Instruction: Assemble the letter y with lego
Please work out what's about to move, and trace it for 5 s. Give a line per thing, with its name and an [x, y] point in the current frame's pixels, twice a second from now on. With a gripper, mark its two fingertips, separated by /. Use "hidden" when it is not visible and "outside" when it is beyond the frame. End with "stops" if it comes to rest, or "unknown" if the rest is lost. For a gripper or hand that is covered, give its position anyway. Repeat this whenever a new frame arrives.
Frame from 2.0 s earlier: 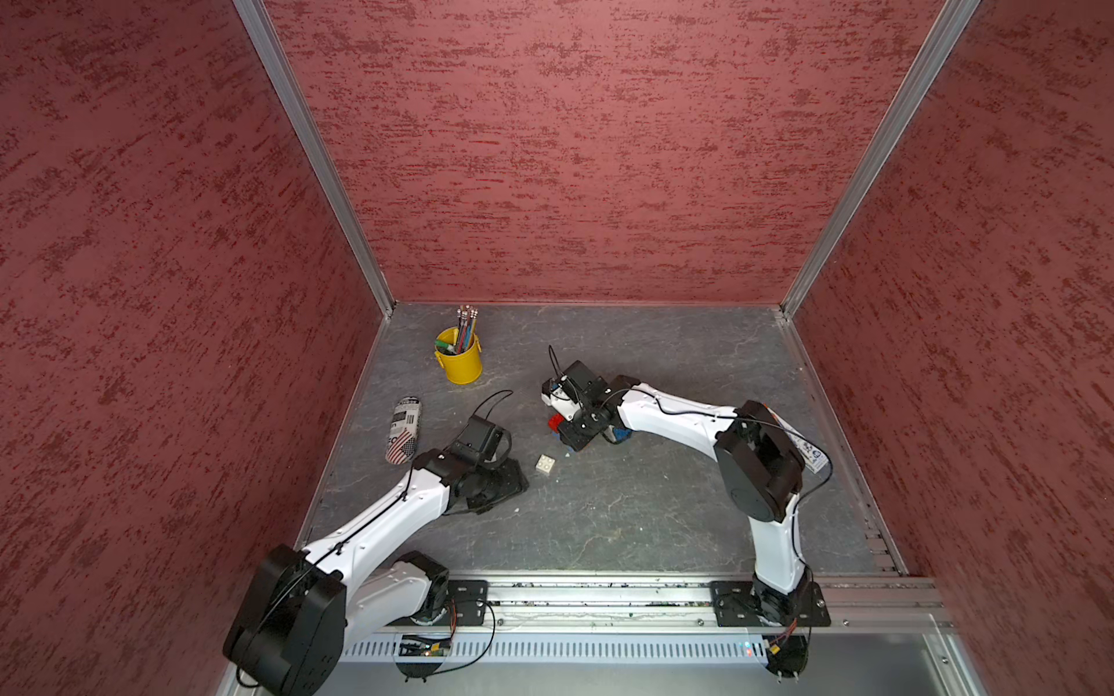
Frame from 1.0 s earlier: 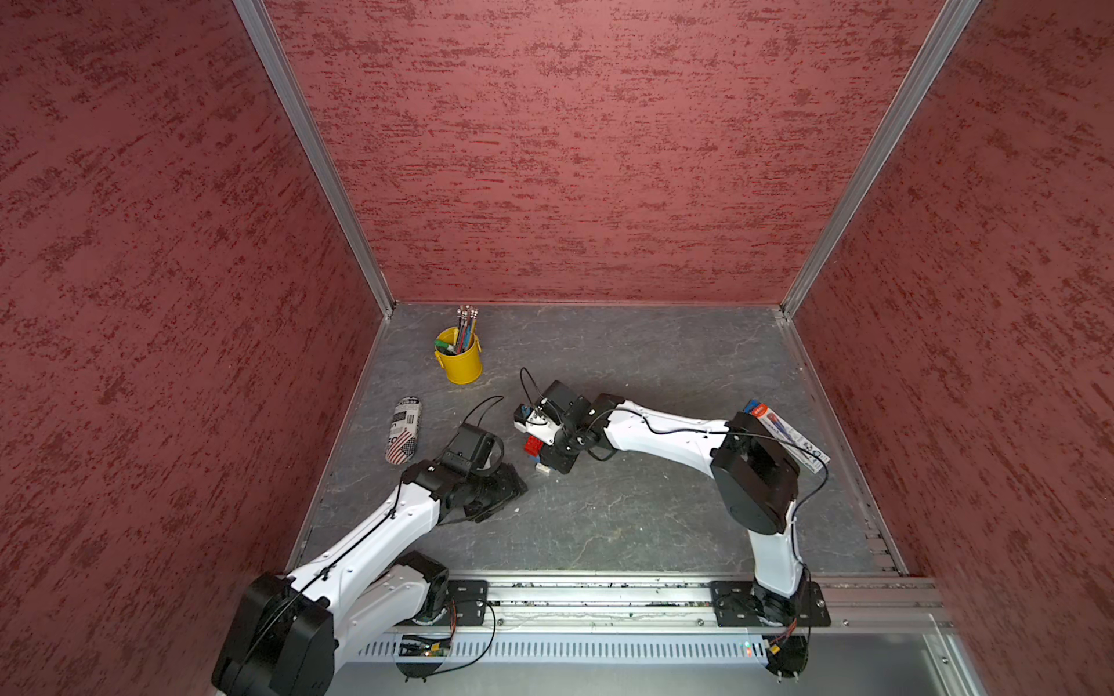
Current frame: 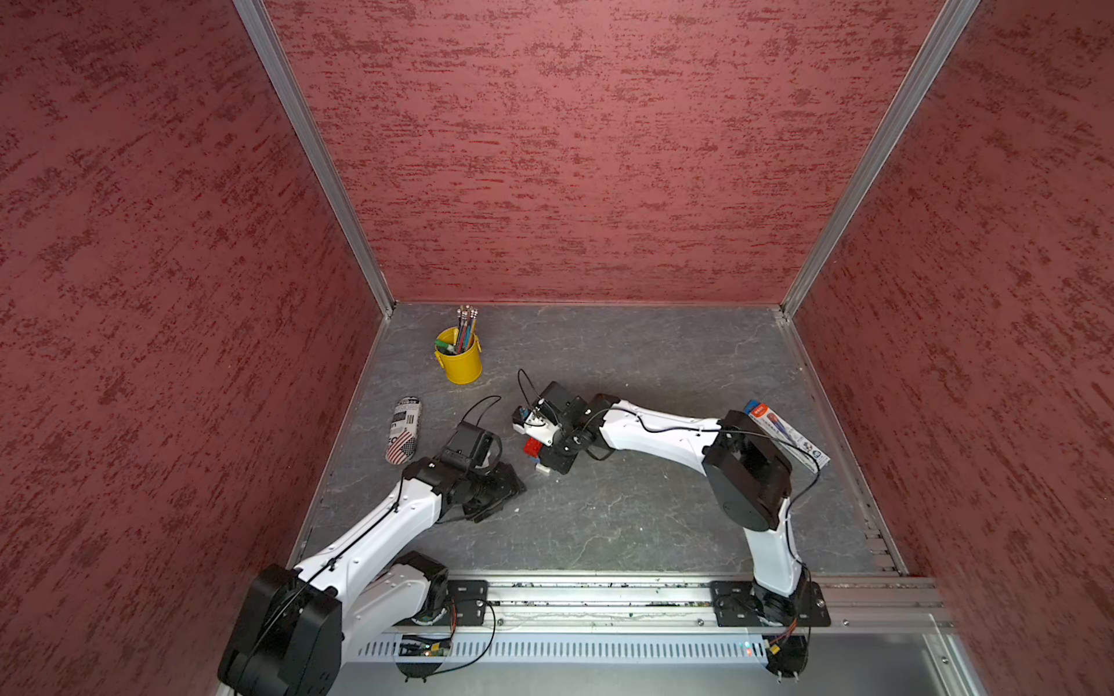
red and blue lego assembly: [541, 452] [540, 454] [537, 456] [536, 456] [536, 456] [536, 456] [543, 445] [587, 440] [640, 445] [654, 450] [657, 451]
small white lego brick: [545, 465] [545, 465] [542, 465] [541, 465] [541, 465] [541, 465] [545, 455] [585, 451] hidden hidden [651, 454]
robot's left gripper: [501, 505]/[525, 489] [501, 505]/[524, 489] [501, 505]/[524, 490] [499, 506]/[522, 491] [499, 507]/[522, 492] [499, 507]/[522, 491] [501, 502]/[525, 487] [516, 488]/[540, 476] [540, 469]/[564, 460] stops
robot's right gripper: [544, 463]/[551, 452] [545, 465]/[551, 455] [541, 466]/[547, 455] [541, 466]/[547, 455] [540, 465]/[546, 454] [540, 464]/[546, 453] [548, 452]/[555, 442] [589, 449]/[599, 441] [639, 455]/[651, 450] [653, 454]/[665, 451] [648, 452]/[669, 447]

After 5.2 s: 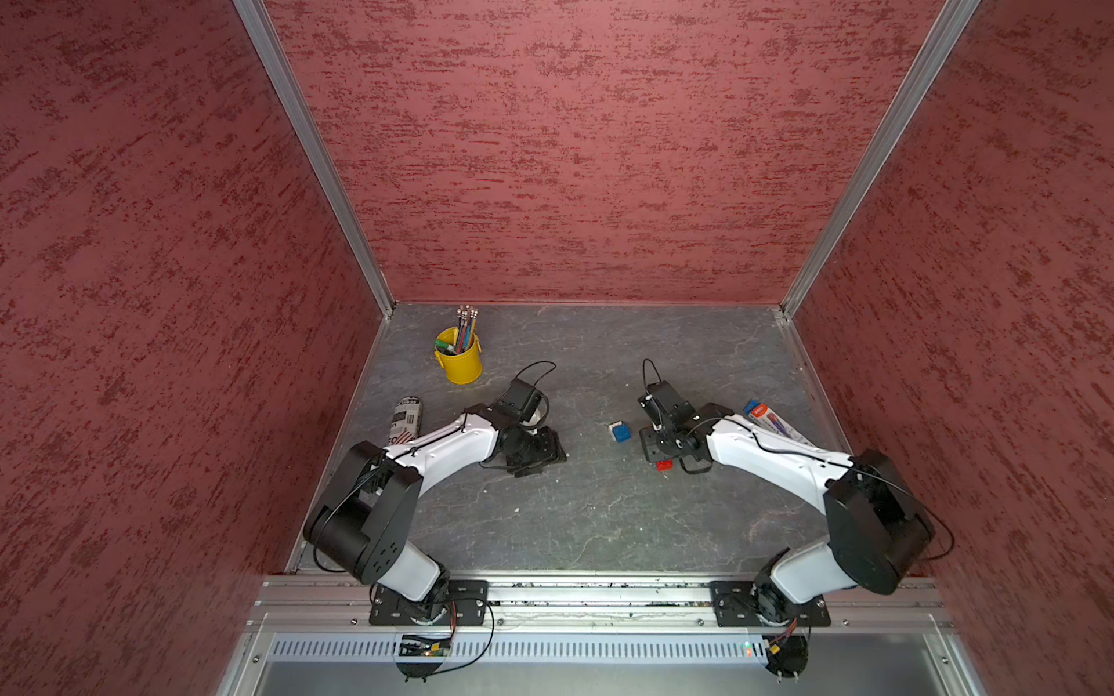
blue and white lego piece: [620, 432] [620, 432] hidden hidden hidden hidden hidden [573, 456] stops
robot's right gripper: [648, 445]/[670, 441] [623, 419]/[648, 412] [610, 432]/[630, 425] [595, 432]/[606, 427] [565, 452]/[574, 444] [561, 462]/[576, 445] [572, 434]/[590, 419] [608, 429]/[630, 420] [614, 426]/[636, 418] [620, 422]/[641, 415] [622, 421]/[643, 414]

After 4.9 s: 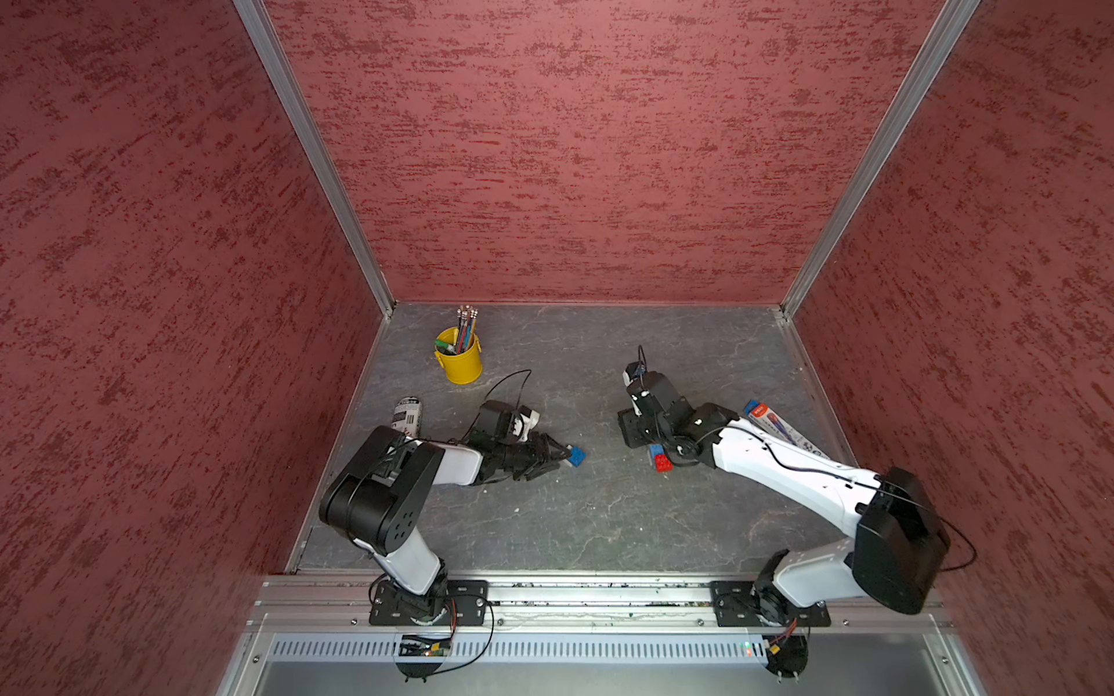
red and blue lego assembly: [658, 451] [658, 451] [658, 451] [658, 451] [658, 450] [647, 439] [618, 431] [596, 437] [587, 444] stops
small white lego brick: [651, 454] [651, 454] [651, 454] hidden hidden [630, 438] [612, 441] [591, 449] [584, 456] stops
robot's right gripper: [621, 421]/[643, 414] [626, 423]/[648, 416] [641, 427]/[666, 421] [650, 450]/[676, 446] [652, 453]/[669, 451] [647, 447]/[659, 444] [609, 437]/[619, 430] [590, 451]/[599, 442] stops

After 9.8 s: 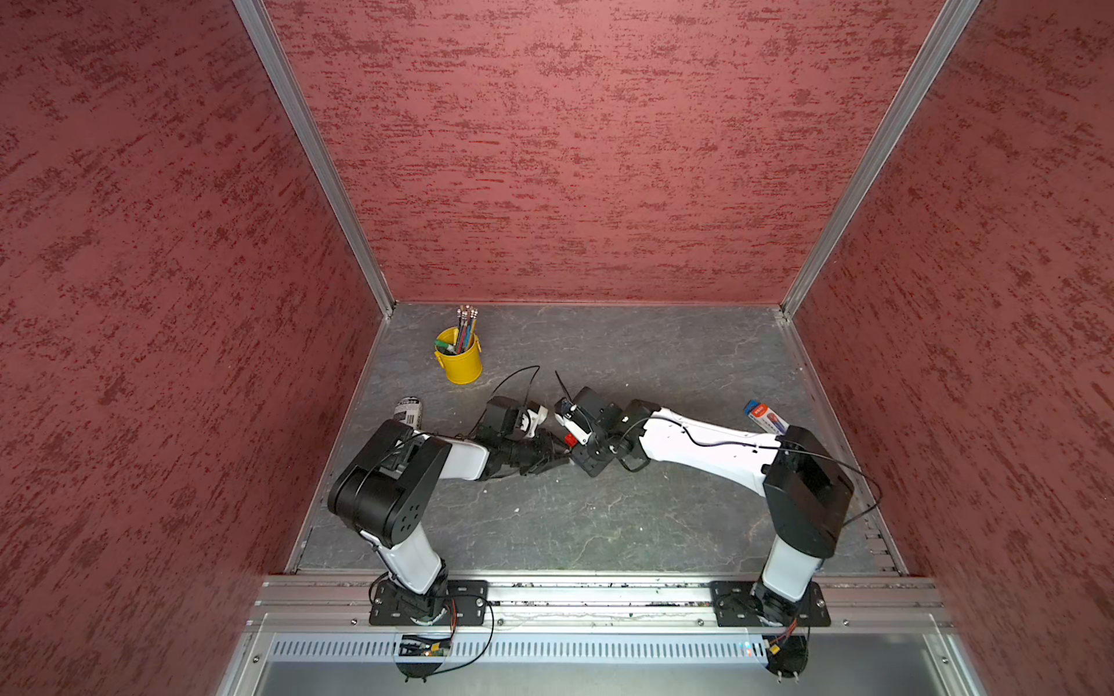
red and blue lego assembly: [580, 449] [580, 449] [577, 449] [578, 449] [578, 449] [577, 448] [578, 445] [585, 448] [594, 459] [609, 444] [619, 440]
small white lego brick: [576, 458] [576, 458] hidden hidden hidden hidden hidden [574, 459] [580, 466] [593, 453] [603, 448]
blue and white lego piece: [576, 456] [575, 456] [572, 456] [571, 456] [571, 456] [570, 455] [564, 453] [562, 461] [574, 480] stops
robot's left gripper: [566, 460]/[574, 455] [565, 460]/[573, 454] [556, 463]/[568, 454] [533, 465]/[546, 452] [530, 466]/[543, 453] [530, 465]/[543, 453] [528, 467]/[542, 453] [522, 467]/[536, 452] [521, 469]/[535, 454] [556, 467]/[569, 459] [577, 468]/[588, 461]
robot's right gripper: [583, 458]/[592, 449] [583, 458]/[592, 449] [581, 457]/[590, 448] [581, 459]/[590, 450] [579, 458]/[589, 448] [578, 457]/[588, 448] [575, 452]/[585, 443] [580, 459]/[587, 453] [585, 462]/[592, 459] [599, 448]/[606, 443] [610, 446]/[618, 443]

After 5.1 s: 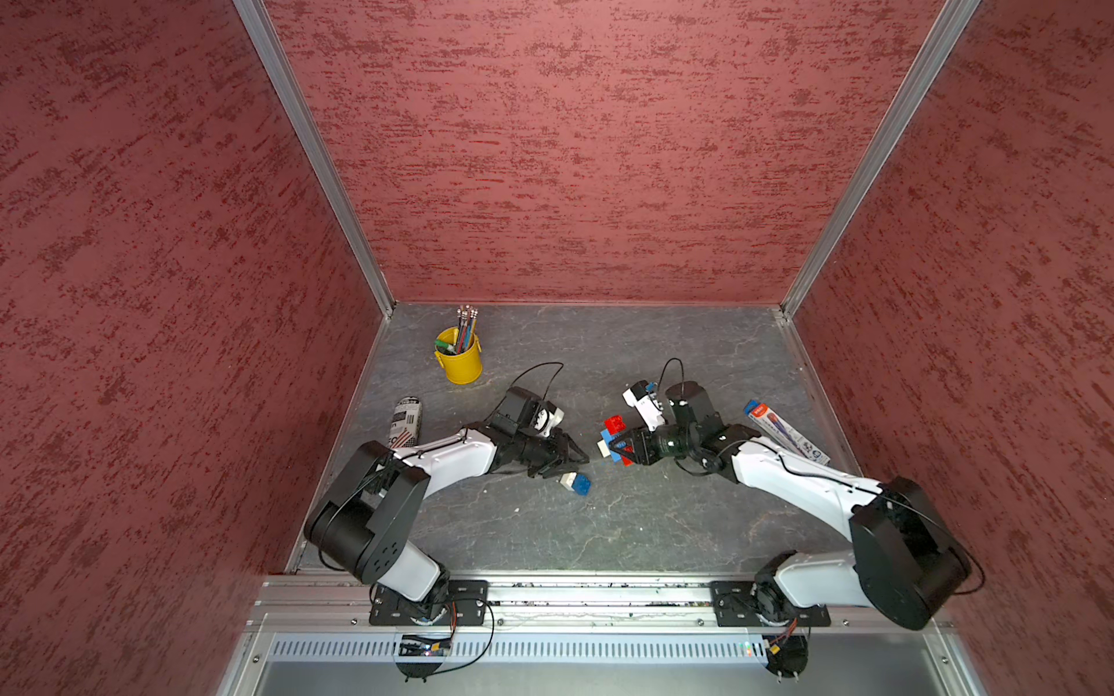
red and blue lego assembly: [620, 440] [621, 440] [622, 441] [623, 442] [623, 443] [623, 442] [620, 441] [606, 447] [587, 467] [578, 473] [576, 473]
small white lego brick: [604, 447] [605, 447] [606, 448] [607, 449] [607, 451] [607, 451] [605, 450] [594, 458] [582, 481] [574, 485] [573, 484]
robot's left gripper: [578, 467]/[588, 461] [573, 474]/[583, 467] [564, 470]/[574, 463] [554, 471]/[566, 463] [546, 488]/[562, 478] stops
robot's right gripper: [611, 445]/[618, 442] [612, 444]/[620, 441] [613, 444]/[620, 441] [614, 446]/[622, 443] [615, 448]/[623, 445] [615, 447]/[623, 444] [614, 449]/[623, 445] [598, 455]/[607, 448] [583, 482]/[590, 470] [576, 486]/[583, 473] [575, 483]/[580, 470]

